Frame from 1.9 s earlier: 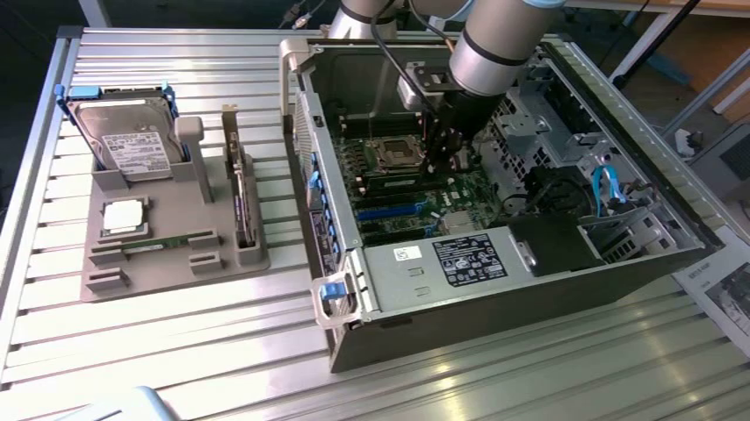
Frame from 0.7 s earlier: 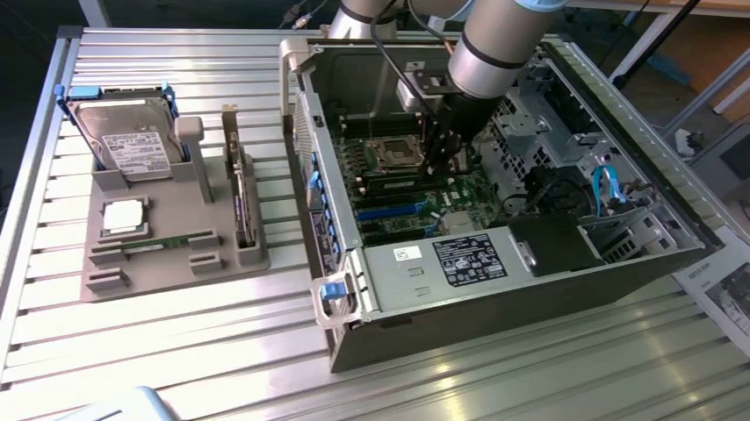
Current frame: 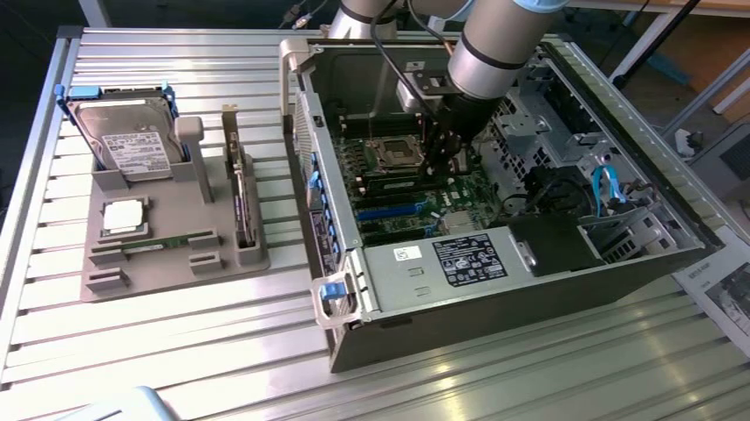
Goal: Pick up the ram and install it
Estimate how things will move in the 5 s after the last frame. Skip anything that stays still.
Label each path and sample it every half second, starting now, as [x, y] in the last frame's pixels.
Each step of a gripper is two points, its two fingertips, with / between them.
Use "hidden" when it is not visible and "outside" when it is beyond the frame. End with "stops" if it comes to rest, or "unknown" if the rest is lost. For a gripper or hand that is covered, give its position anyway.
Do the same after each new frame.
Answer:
black robot gripper: [422, 178]/[424, 181] [422, 178]/[424, 182] [423, 177]/[425, 181] [424, 174]/[427, 177] [426, 170]/[429, 174] [429, 166]/[431, 169] [433, 157]/[435, 161] [438, 147]/[440, 151] [442, 138]/[445, 142] [445, 132]/[447, 136] [448, 126]/[450, 130]

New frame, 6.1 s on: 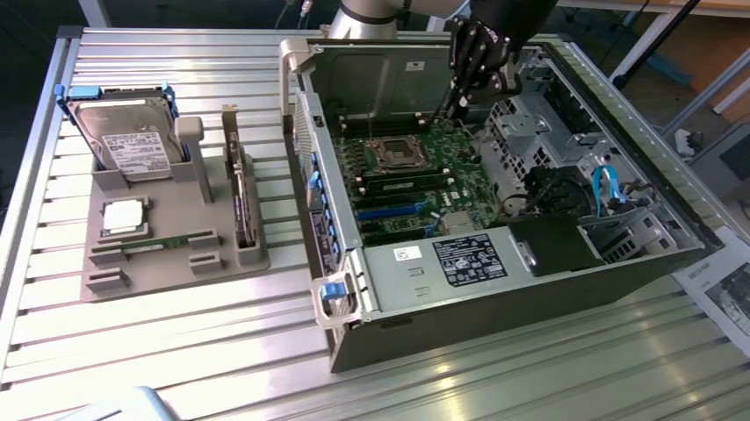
black robot gripper: [454, 113]/[456, 117] [454, 113]/[456, 117] [454, 113]/[456, 117] [454, 113]/[456, 117] [454, 113]/[456, 117] [454, 113]/[457, 117] [455, 113]/[458, 117] [457, 113]/[459, 117] [463, 112]/[465, 116] [476, 112]/[479, 116] [485, 112]/[487, 116]

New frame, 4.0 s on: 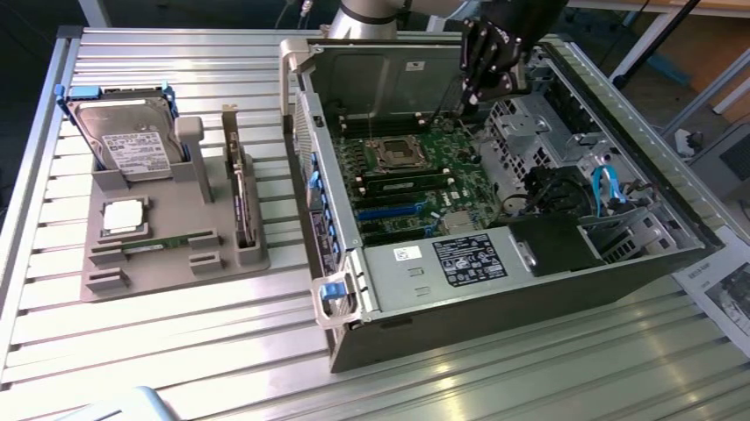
black robot gripper: [463, 112]/[465, 116] [476, 112]/[479, 116] [485, 112]/[487, 116] [490, 112]/[492, 116] [488, 115]/[490, 118] [486, 117]/[488, 120] [484, 119]/[486, 123] [482, 122]/[484, 125] [479, 125]/[481, 128] [477, 128]/[479, 131] [475, 131]/[478, 134]

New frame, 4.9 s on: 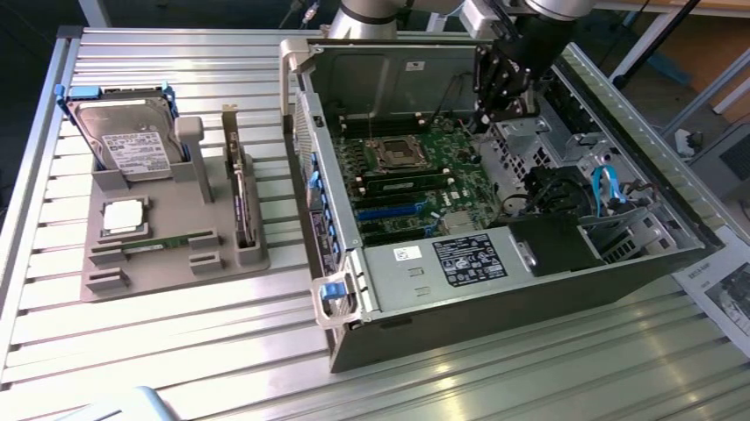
black robot gripper: [476, 130]/[478, 133] [474, 134]/[476, 138] [471, 139]/[474, 142] [470, 143]/[472, 147] [467, 147]/[470, 150] [465, 150]/[468, 153] [463, 152]/[465, 155] [460, 154]/[463, 157] [458, 155]/[461, 159] stops

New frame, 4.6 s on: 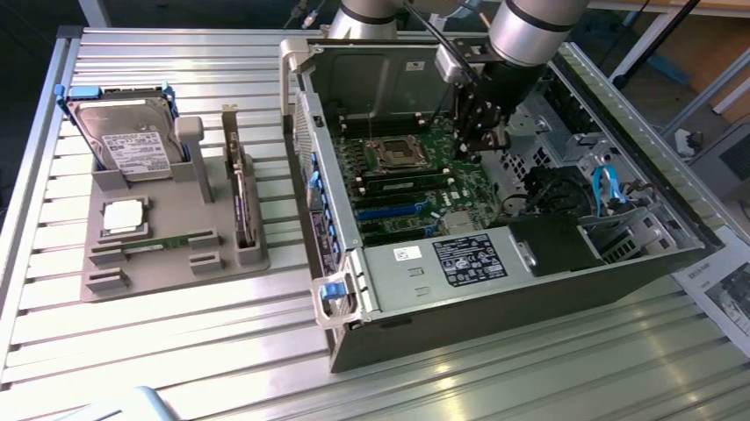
black robot gripper: [456, 157]/[458, 160] [454, 160]/[456, 163] [452, 163]/[454, 166] [449, 165]/[452, 169] [447, 168]/[450, 172] [446, 171]/[448, 174] stops

